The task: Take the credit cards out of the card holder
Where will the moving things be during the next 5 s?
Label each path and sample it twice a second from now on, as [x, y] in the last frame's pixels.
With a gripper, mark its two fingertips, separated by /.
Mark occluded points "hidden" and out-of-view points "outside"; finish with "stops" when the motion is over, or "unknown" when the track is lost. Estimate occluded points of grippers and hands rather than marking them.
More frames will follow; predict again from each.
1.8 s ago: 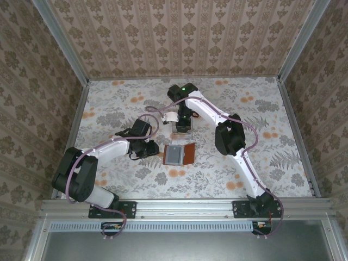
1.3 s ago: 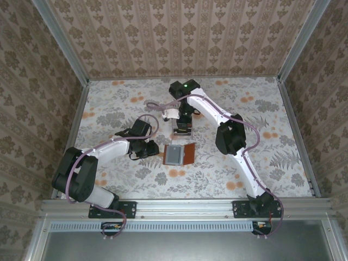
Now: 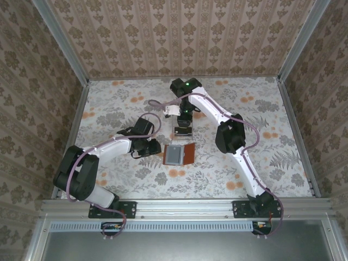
robot's left gripper: [155, 152]/[159, 151] [156, 152]/[160, 151] [161, 150]/[164, 149] [164, 155]/[168, 154] [167, 156]/[171, 156] [170, 154]/[172, 154] [169, 157]/[169, 157] stops
robot's right gripper: [183, 127]/[183, 123] [183, 127]/[183, 124] [183, 125]/[184, 120] [184, 131]/[189, 127] [182, 146]/[186, 145] [180, 152]/[183, 152] [175, 156]/[178, 156] [173, 156]/[178, 157] [183, 155]/[191, 154] [192, 153]/[195, 152] [195, 155]/[196, 155]

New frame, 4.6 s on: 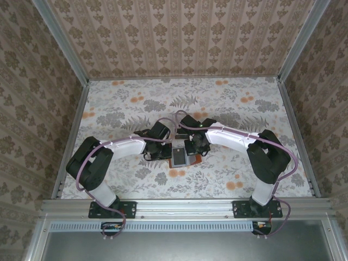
robot's left gripper: [169, 157]/[169, 156] [168, 156]/[168, 156] [169, 153]/[169, 153] [174, 152]/[174, 152] [174, 154]/[174, 154] stops
robot's right gripper: [193, 153]/[194, 152] [195, 155]/[198, 155] [196, 153]/[201, 152] [182, 151]/[185, 151] [180, 152]/[184, 153] [180, 153]/[185, 154] [183, 153]/[188, 153] stops

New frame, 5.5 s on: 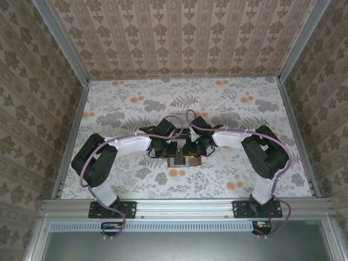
black credit card: [179, 157] [181, 156] [182, 156] [183, 156] [181, 156] [180, 156] [185, 155] [187, 155] stops
robot's right gripper: [183, 155]/[186, 156] [183, 155]/[185, 156] [184, 154]/[184, 154] [188, 154]/[190, 155] [184, 153]/[186, 154] [184, 154]/[184, 154] [189, 152]/[189, 153] [194, 154]/[194, 154] [194, 153]/[195, 153] [191, 154]/[192, 154] [189, 154]/[189, 154]

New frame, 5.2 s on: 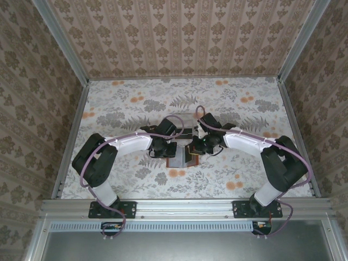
black credit card: [189, 153] [192, 143] [195, 136] [191, 129] [185, 127] [184, 129] [183, 131] stops
robot's left gripper: [172, 156]/[172, 156] [170, 151]/[171, 151] [165, 152]/[165, 152] [158, 150]/[158, 149] [152, 152]/[153, 152] [151, 152]/[151, 152] [153, 152]/[154, 152] [166, 152]/[166, 152] [167, 155]/[167, 155] [168, 158]/[168, 158] [168, 159]/[168, 159]
robot's right gripper: [190, 152]/[191, 152] [192, 142]/[192, 142] [197, 137]/[197, 137] [190, 127]/[190, 127] [185, 126]/[185, 126] [183, 129]/[183, 127] [184, 127]/[184, 125] [185, 125]/[188, 121] [187, 137]/[190, 136] [185, 142]/[187, 143] [180, 150]/[182, 150]

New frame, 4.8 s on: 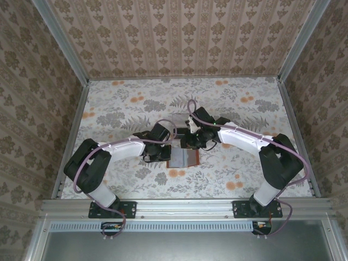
robot's left gripper: [168, 158]/[168, 158] [168, 160]/[168, 160] [166, 161]/[167, 160] [167, 160]/[168, 160] [169, 159]/[169, 159] [169, 159]/[169, 159] [170, 158]/[170, 158] [172, 159]/[172, 159] [170, 160]/[171, 160] [170, 156]/[171, 156] [177, 155]/[178, 155]
robot's right gripper: [181, 147]/[184, 147] [175, 155]/[177, 155] [170, 157]/[173, 158] [171, 156]/[176, 157] [178, 156]/[187, 155] [184, 154]/[191, 153] [194, 154]/[195, 154] [198, 158]/[200, 157] [201, 156]/[206, 155] [196, 155]/[200, 155] [182, 155]/[184, 155]

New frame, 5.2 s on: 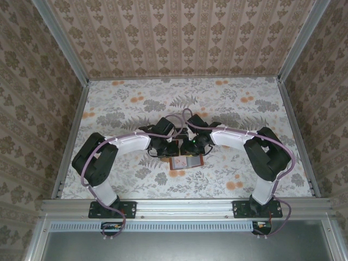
pale pink patterned credit card: [180, 158] [180, 158] [180, 158] [180, 158] [181, 158] [182, 158] [182, 158] [183, 158] [183, 158] [183, 157] [189, 155]
robot's right gripper: [182, 154]/[185, 155] [183, 155]/[186, 156] [185, 156]/[189, 156] [182, 154]/[185, 155] [182, 155]/[185, 156] [183, 155]/[188, 155] [184, 152]/[189, 153] [185, 155]/[190, 156] [184, 156]/[187, 157] [185, 155]/[186, 155] [191, 153]/[193, 153]

